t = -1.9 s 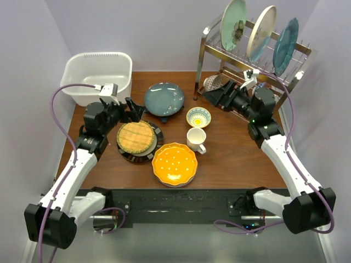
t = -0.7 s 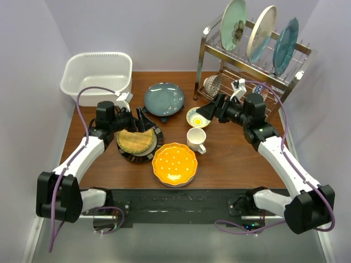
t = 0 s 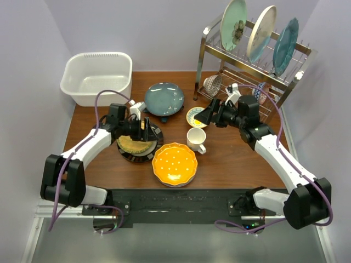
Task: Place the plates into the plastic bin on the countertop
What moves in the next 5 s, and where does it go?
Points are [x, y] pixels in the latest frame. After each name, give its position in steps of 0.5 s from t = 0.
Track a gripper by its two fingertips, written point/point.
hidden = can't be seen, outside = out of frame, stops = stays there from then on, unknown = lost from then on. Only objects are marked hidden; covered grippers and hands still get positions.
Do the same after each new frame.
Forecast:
orange polka-dot plate: [174, 163] [174, 163] [174, 163] [175, 164] [174, 161] [172, 159] [171, 159] [170, 159] [170, 159] [171, 159] [166, 157]
robot's left gripper: [150, 138]/[158, 139] [156, 149]/[160, 149] [156, 150]/[160, 151] [158, 153]/[159, 154] [156, 150]/[158, 151] [154, 147]/[156, 148] [152, 144]/[152, 144] [152, 144]/[153, 144] [153, 146]/[153, 146] [153, 147]/[153, 147] [149, 143]/[149, 143]
robot's right gripper: [195, 117]/[208, 118] [194, 118]/[207, 120] [193, 120]/[206, 122] [193, 120]/[205, 122] [184, 130]/[196, 130] [181, 136]/[192, 134] [174, 155]/[184, 153] [172, 166]/[180, 164] [169, 165]/[177, 163] [171, 163]/[180, 160] [175, 157]/[186, 154]

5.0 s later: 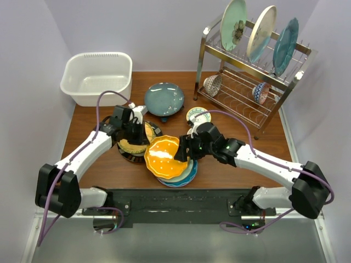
orange polka-dot plate: [166, 157] [163, 154] [162, 153] [161, 153] [161, 153] [161, 153] [162, 153] [162, 152] [161, 151] [158, 148] [156, 143]
robot's left gripper: [149, 143]/[149, 143] [144, 140]/[144, 140] [145, 140]/[145, 140] [144, 141]/[148, 142] [145, 147]/[149, 147] [146, 147]/[149, 147] [147, 147]/[149, 147] [147, 144]/[149, 144] [145, 142]/[147, 142] [143, 139]/[145, 139] [139, 135]/[142, 135]
robot's right gripper: [175, 157]/[186, 154] [178, 164]/[187, 162] [177, 163]/[183, 162] [177, 162]/[181, 162] [177, 162]/[181, 162] [177, 162]/[181, 162] [174, 162]/[183, 160] [172, 160]/[184, 157] [172, 157]/[187, 153] stops

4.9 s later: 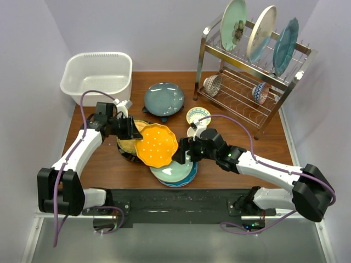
orange polka-dot plate: [156, 145] [156, 137] [155, 131] [150, 125] [142, 120] [138, 113] [136, 100] [131, 90] [120, 81] [111, 70] [108, 68]
robot's left gripper: [140, 137]/[142, 137] [140, 129]/[142, 129] [140, 125]/[142, 125] [135, 120]/[137, 120] [123, 116]/[125, 115] [119, 111]/[121, 110] [116, 100]/[119, 98] [112, 92]/[114, 90] [105, 87]/[106, 84] [96, 80]/[97, 78] [95, 84]/[96, 81]

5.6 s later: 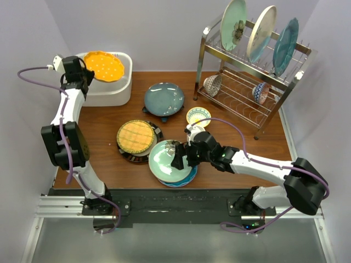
orange polka-dot plate: [104, 66] [103, 71] [106, 72] [109, 76] [109, 79] [110, 81] [111, 84] stops
robot's left gripper: [90, 75]/[91, 72] [90, 79]/[91, 77] [91, 73]/[93, 71] [97, 82]/[99, 80] [97, 82]/[99, 81] [94, 84]/[98, 80] [93, 84]/[100, 79] [96, 78]/[104, 72] [89, 55]/[102, 47] [97, 65]/[111, 59] [113, 77]/[125, 74]

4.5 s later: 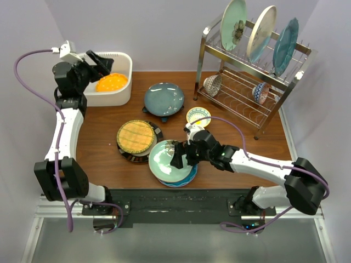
robot's left gripper: [98, 66]/[112, 60] [114, 79]/[125, 75] [121, 100]/[132, 96] [127, 122]/[137, 118] [133, 130]/[143, 127] [139, 136]/[149, 134] [142, 143]/[151, 141] [147, 150]/[154, 148] [150, 154]/[155, 152] [151, 155]/[155, 154] [152, 155]/[155, 155]
robot's right gripper: [171, 163]/[185, 157] [173, 163]/[188, 158] [175, 165]/[191, 160] [176, 166]/[192, 162] [179, 167]/[195, 164] [177, 168]/[193, 165] [176, 168]/[192, 165] stops

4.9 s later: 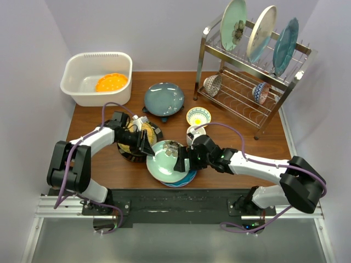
mint green flower plate: [168, 161] [168, 161] [169, 162] [170, 160] [170, 161] [170, 163] [169, 162] [168, 160] [165, 157] [163, 155] [160, 148]
robot's left gripper: [152, 155]/[155, 154] [152, 157]/[155, 156] [153, 157]/[156, 157] [156, 154]/[158, 154] [156, 156]/[158, 155] [159, 162]/[160, 162] [160, 160]/[161, 160] [158, 157]/[159, 157] [152, 154]/[153, 154] [150, 153]/[151, 153] [147, 148]/[148, 148]
robot's right gripper: [174, 169]/[189, 166] [174, 168]/[189, 166] [174, 168]/[190, 166] [175, 169]/[190, 166] [175, 169]/[190, 166] [176, 168]/[191, 165] [176, 167]/[192, 164] [176, 165]/[191, 162] [172, 161]/[187, 158] stops

